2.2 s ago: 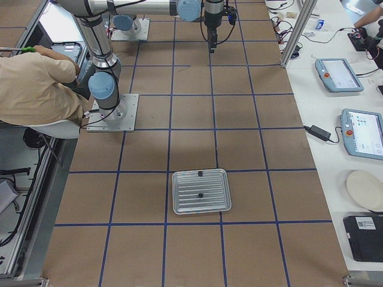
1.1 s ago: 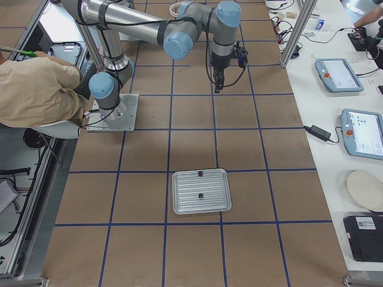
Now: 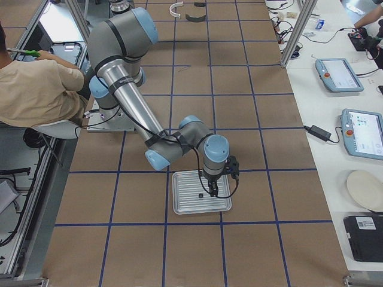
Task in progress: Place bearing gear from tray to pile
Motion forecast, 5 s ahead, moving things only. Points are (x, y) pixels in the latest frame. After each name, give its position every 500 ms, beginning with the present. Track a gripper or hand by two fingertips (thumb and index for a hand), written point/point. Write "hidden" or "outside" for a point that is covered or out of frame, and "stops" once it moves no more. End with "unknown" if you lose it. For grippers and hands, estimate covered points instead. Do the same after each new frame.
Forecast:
small black bearing gear: (200, 196) (200, 196) (200, 196) (200, 196) (200, 196) (209, 171) (218, 144) (228, 116) (220, 95) (209, 76) (199, 59)
hand on the left: (38, 52)/(36, 58) (34, 36)/(32, 43) (30, 21)/(27, 28) outside outside outside outside (2, 27)/(0, 32) outside outside outside
robot's right gripper: (209, 174)/(212, 193) (205, 183)/(208, 201) (203, 186)/(206, 203) (201, 188)/(204, 202) (201, 192)/(203, 199) (201, 193)/(202, 198) (217, 164)/(218, 168) (228, 115)/(229, 119) (220, 73)/(220, 76) (205, 56)/(204, 59) (204, 54)/(203, 59)

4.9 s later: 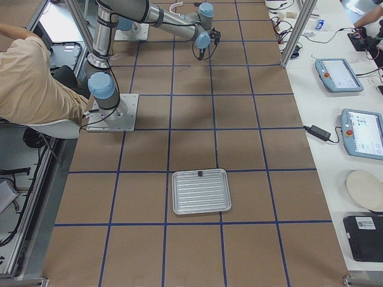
small black bearing gear: (199, 59) hidden hidden hidden (199, 59) (199, 59) (199, 59) (199, 59) (204, 51) (211, 38) (220, 13)
hand on the left: outside outside outside outside outside outside outside (1, 20)/(0, 26) (17, 12)/(15, 18) (31, 5)/(27, 11) (29, 6)/(25, 12)
robot's left gripper: outside outside/(206, 7) (206, 19)/(207, 27) (205, 36)/(206, 44) (203, 46)/(203, 53) (201, 49)/(201, 56) (200, 51)/(200, 57) (198, 53)/(198, 57) (200, 53)/(200, 55) (212, 32)/(212, 34) (218, 9)/(218, 11)
robot's right gripper: (202, 54)/(202, 58) (218, 64)/(220, 74) (222, 86)/(229, 98) (213, 117)/(225, 129) (197, 149)/(213, 160) (191, 172)/(209, 177) (191, 174)/(209, 175) stops

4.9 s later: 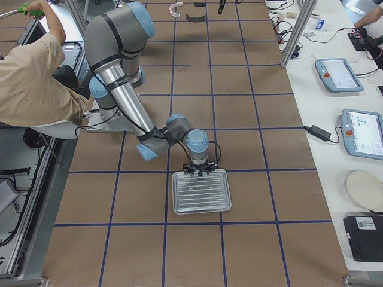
small black bearing gear: (200, 174) (201, 174) (201, 174) (204, 169) (210, 155) (219, 121) (219, 95) (209, 76) (200, 57) stops
hand on the left: (28, 6)/(25, 12) (35, 6)/(31, 12) (42, 7)/(38, 12) (49, 8)/(45, 14) (52, 11)/(48, 16) (28, 16)/(23, 21) (13, 21)/(9, 25) (7, 25)/(4, 30) (1, 29)/(0, 35) outside (1, 26)/(0, 32)
robot's left gripper: (218, 10)/(218, 12) outside/(215, 1) outside (204, 2)/(203, 3) (198, 4)/(198, 5) (197, 5)/(196, 6) (196, 6)/(196, 8) (195, 8)/(195, 9) (197, 7)/(196, 10) (207, 2)/(205, 7) (214, 3)/(214, 9)
robot's right gripper: (193, 175)/(207, 173) (194, 175)/(206, 174) (197, 176)/(203, 175) (200, 173)/(205, 173) (209, 157)/(213, 157) (220, 122)/(224, 123) (219, 85)/(222, 87) (209, 61)/(211, 63) (201, 55)/(203, 59) (211, 48)/(216, 57) (225, 41)/(230, 52)

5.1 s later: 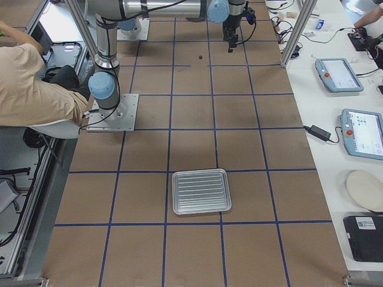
hand on the left: (1, 26)/(0, 32) outside outside (1, 33)/(0, 41) (21, 38)/(19, 44) (48, 45)/(45, 49) (70, 51)/(65, 54) (70, 59)/(67, 61) (71, 67)/(68, 68) outside outside
robot's left gripper: (214, 5)/(215, 12) (210, 26)/(212, 34) (203, 42)/(206, 51) (199, 48)/(201, 56) (198, 51)/(199, 57) (196, 52)/(197, 57) (198, 54)/(198, 54) (203, 49)/(203, 49) (203, 49)/(204, 52) (201, 47)/(204, 55) (200, 51)/(202, 57)
robot's right gripper: (226, 40)/(230, 52) (222, 40)/(225, 52) (217, 44)/(220, 56) stops

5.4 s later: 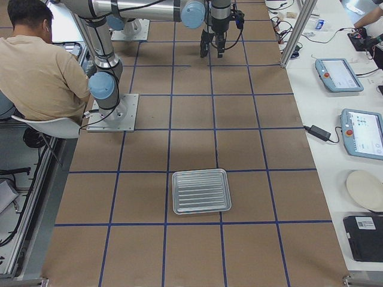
robot's left gripper: (200, 53)/(201, 56) (205, 47)/(206, 50) (214, 23)/(214, 26) (209, 3)/(209, 5) outside (195, 2)/(195, 4) (194, 5)/(194, 7) (194, 6)/(193, 8) (194, 6)/(194, 8) (195, 4)/(195, 7) outside

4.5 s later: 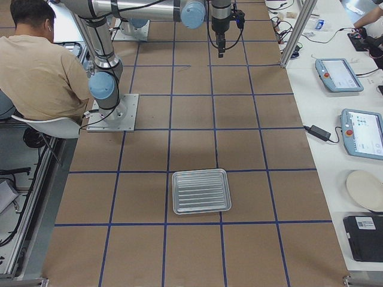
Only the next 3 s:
robot's left gripper: (195, 3)/(195, 7) outside outside outside outside outside outside

